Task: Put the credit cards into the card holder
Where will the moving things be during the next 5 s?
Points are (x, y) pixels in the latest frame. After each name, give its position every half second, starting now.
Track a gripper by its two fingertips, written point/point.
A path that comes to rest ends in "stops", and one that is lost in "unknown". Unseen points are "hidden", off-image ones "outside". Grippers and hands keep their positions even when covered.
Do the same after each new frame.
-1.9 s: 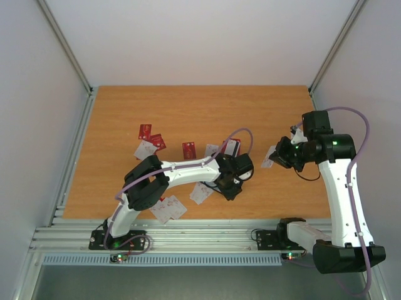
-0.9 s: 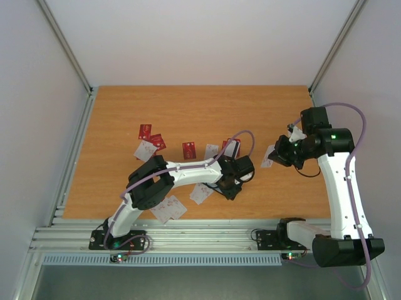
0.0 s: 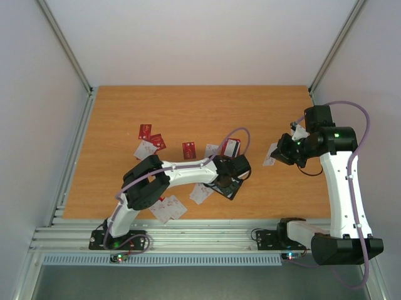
black card holder: (226, 186) (218, 176) (217, 176) (216, 176) (216, 176) (216, 176) (219, 176) (223, 177) stops
white patterned card: (271, 154) (269, 156) (264, 161) (260, 165) (258, 167) (258, 167) (257, 165) (256, 163) (243, 165) (237, 165) (233, 168)
white patterned card: (204, 190) (204, 190) (204, 190) (204, 190) (204, 190) (204, 190) (203, 193) (202, 199) stops
white patterned card: (200, 194) (200, 194) (200, 194) (200, 194) (200, 194) (200, 194) (200, 196) (200, 201) stops
robot's left gripper: (226, 184)/(227, 185) (214, 172)/(215, 172) (192, 168)/(204, 169) (200, 168)/(210, 173) (196, 165)/(206, 173) (197, 166)/(206, 173) (197, 168)/(205, 171) (204, 190)/(213, 191) (192, 184)/(201, 185) (197, 179)/(203, 179) (200, 177)/(204, 177)
robot's right gripper: (272, 155)/(273, 155) (271, 157)/(271, 157) (266, 160)/(266, 160) (259, 168)/(259, 168) (258, 167)/(259, 168) (258, 167)/(259, 168) (258, 166)/(258, 167) (257, 163)/(257, 164) (243, 167)/(243, 167) (235, 167)/(236, 167) (232, 169)/(232, 169)

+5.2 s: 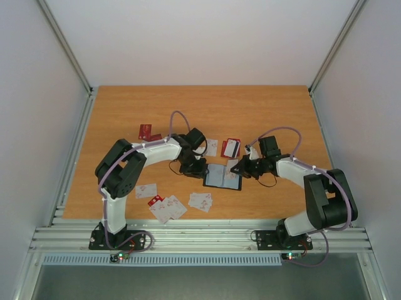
robot's right gripper: (231, 170)/(231, 171) (230, 176)/(231, 176) (228, 175)/(228, 176) (228, 177)/(228, 178) (229, 179)/(229, 179) (227, 177)/(227, 177) (230, 173)/(230, 173) (233, 176)/(233, 176) (231, 171)/(231, 171) (229, 172)/(229, 172) (227, 171)/(227, 171)

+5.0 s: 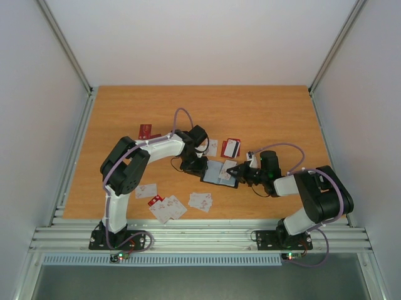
white patterned card: (227, 170) (227, 171) (226, 174) (224, 175) (224, 177) (226, 178) (227, 171) (228, 170) (226, 162) (222, 148) (221, 137)
robot's left gripper: (201, 176)/(203, 176) (200, 176)/(203, 176) (197, 174)/(201, 174) (195, 173)/(200, 174) (195, 174)/(200, 175) (192, 171)/(205, 174) (196, 173)/(208, 177) (199, 174)/(205, 176) (196, 171)/(206, 174) (204, 149)/(212, 148) (217, 134)/(218, 132)
robot's right gripper: (227, 171)/(227, 171) (227, 171)/(227, 171) (226, 176)/(226, 176) (224, 174)/(224, 174) (224, 176)/(224, 176) (226, 180)/(226, 180) (227, 171)/(227, 171) (228, 171)/(228, 172) (227, 171)/(228, 171) (222, 152)/(223, 152) (221, 136)/(221, 136)

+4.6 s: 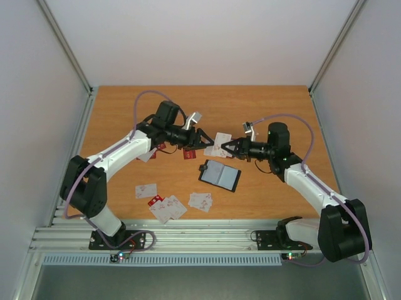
white patterned card: (221, 144) (221, 135) (221, 134) (219, 137) (217, 151) (215, 165) (214, 174) (214, 176) (216, 175) (218, 172) (220, 171)
robot's left gripper: (207, 146)/(213, 144) (217, 132)/(218, 129) (216, 133)/(217, 132) (215, 135)/(216, 135) (210, 166)/(210, 166) (213, 171)/(213, 171) (214, 171)/(214, 171) (214, 174)/(214, 174) (215, 173)/(215, 173) (218, 170)/(218, 170) (219, 170)/(219, 170)
robot's right gripper: (222, 146)/(222, 147) (221, 137)/(221, 137) (221, 136)/(221, 136) (222, 134)/(225, 138) (239, 172)/(248, 177) (237, 179)/(244, 183) (235, 178)/(241, 182) (234, 179)/(239, 182) (234, 181)/(238, 184) stops

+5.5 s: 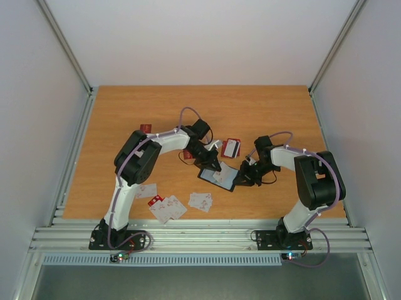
black card holder: (219, 175) (219, 175) (217, 176) (214, 177) (211, 177) (210, 177) (209, 177) (205, 179) (210, 176) stops
white patterned card: (222, 172) (223, 174) (223, 176) (221, 177) (218, 178) (218, 178) (217, 178) (214, 178) (219, 176) stops
robot's left gripper: (220, 171)/(220, 171) (221, 172)/(221, 172) (220, 175)/(221, 174) (217, 177)/(221, 177) (213, 177)/(222, 177) (211, 177)/(223, 175) (211, 177)/(226, 175) (207, 179)/(221, 176) (212, 177)/(228, 174) (206, 169)/(224, 170) (210, 172)/(211, 172)
robot's right gripper: (233, 182)/(236, 184) (233, 182)/(236, 184) (232, 181)/(235, 183) (231, 179)/(233, 181) (228, 177)/(230, 179) (227, 177)/(229, 179) (228, 179)/(230, 181) (231, 183)/(232, 185) (234, 184)/(235, 186) (235, 175)/(238, 177) (228, 168)/(232, 172)

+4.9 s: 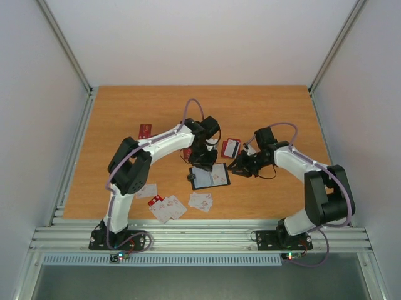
robot's left gripper: (209, 170)/(211, 171) (211, 174)/(211, 175) (211, 175)/(211, 175) (211, 175)/(211, 175) (211, 175)/(211, 175) (210, 169)/(210, 169) (207, 176)/(207, 176) (207, 176)/(207, 176) (207, 176)/(207, 176) (206, 174)/(206, 174) (187, 162)/(187, 162)
robot's right gripper: (228, 169)/(232, 172) (225, 168)/(229, 171) (223, 168)/(227, 172) (223, 170)/(226, 173) (221, 172)/(225, 174) (221, 174)/(225, 176) (221, 174)/(224, 176) (218, 173)/(222, 175) (215, 172)/(218, 174) (215, 171)/(220, 173) (208, 170)/(213, 172)

